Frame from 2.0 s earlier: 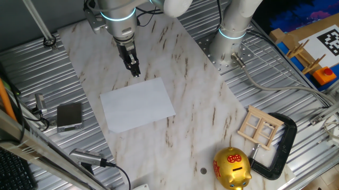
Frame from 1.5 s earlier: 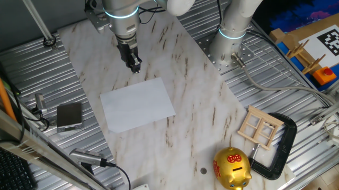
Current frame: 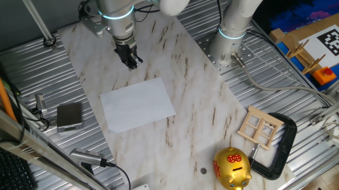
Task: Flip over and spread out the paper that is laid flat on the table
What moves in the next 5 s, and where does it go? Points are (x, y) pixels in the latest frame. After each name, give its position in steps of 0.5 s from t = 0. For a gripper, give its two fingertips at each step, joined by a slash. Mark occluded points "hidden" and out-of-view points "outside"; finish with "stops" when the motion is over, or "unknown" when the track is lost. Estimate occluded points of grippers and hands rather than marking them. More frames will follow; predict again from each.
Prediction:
gripper: (132, 70)/(132, 70) (132, 70)/(132, 70) (132, 70)/(132, 70) (125, 86)/(125, 86) (114, 104)/(114, 104) (113, 109)/(113, 109) (113, 109)/(113, 109) (113, 110)/(113, 110) (108, 117)/(108, 117) (102, 132)/(102, 132) (105, 129)/(103, 126)

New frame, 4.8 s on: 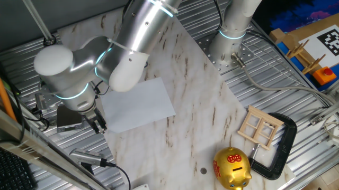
gripper: (103, 130)/(103, 130) (106, 126)/(103, 120) (109, 120)/(106, 112) (110, 118)/(107, 111) (109, 120)/(108, 113) (107, 129)/(105, 121) (107, 133)/(105, 126) (111, 132)/(108, 126) (110, 132)/(109, 128) (111, 135)/(109, 131) (111, 135)/(109, 132)

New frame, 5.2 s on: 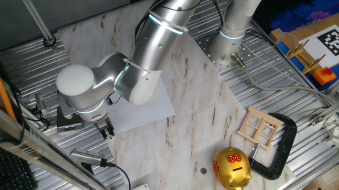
white paper sheet: (137, 105) (137, 104) (138, 103) (138, 103) (138, 102) (138, 101) (139, 99) (140, 96) (141, 94) (141, 92) (141, 91)
gripper: (111, 135)/(109, 131) (111, 133)/(109, 129) (112, 132)/(110, 128) (112, 131)/(111, 129) (111, 130)/(111, 130) (112, 129)/(112, 129) (112, 124)/(112, 124) (114, 118)/(114, 118) (116, 112)/(116, 112) (115, 105)/(115, 105) (115, 103)/(115, 103)

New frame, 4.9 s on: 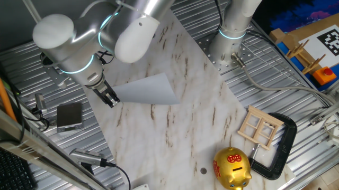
white paper sheet: (141, 91) (141, 91) (141, 91) (141, 91) (142, 91) (142, 91) (142, 91) (141, 91) (142, 87) (139, 81) (139, 81)
gripper: (115, 104)/(115, 104) (115, 103)/(115, 103) (115, 103)/(115, 103) (115, 104)/(115, 104) (115, 104)/(115, 104) (115, 104)/(115, 104) (115, 104)/(115, 104) (115, 100)/(115, 100) (116, 80)/(116, 80) (118, 70)/(118, 70) (118, 69)/(118, 69)

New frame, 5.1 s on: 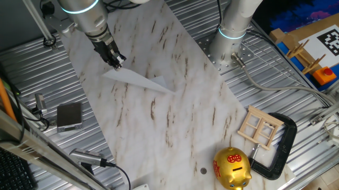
white paper sheet: (139, 81) (140, 81) (140, 81) (140, 74) (139, 67) (139, 62) (133, 65) (131, 74) (130, 83) (130, 88) (129, 90)
gripper: (118, 69)/(118, 69) (118, 69)/(118, 69) (118, 69)/(118, 69) (119, 62)/(119, 62) (123, 43)/(123, 43) (123, 37)/(123, 37) (114, 43)/(114, 43) (113, 54)/(113, 54) (111, 61)/(111, 61) (112, 67)/(112, 67) (111, 69)/(111, 69)

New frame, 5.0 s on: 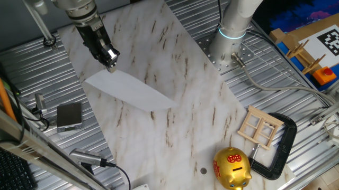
white paper sheet: (129, 90) (132, 88) (135, 87) (138, 83) (140, 83) (142, 83) (142, 83) (143, 83) (144, 84) (140, 95) (136, 106)
gripper: (111, 69)/(111, 69) (112, 68)/(112, 68) (118, 63)/(118, 63) (123, 60)/(123, 60) (125, 60)/(125, 60) (127, 59)/(127, 59) (127, 60)/(127, 60) (128, 60)/(128, 60) stops

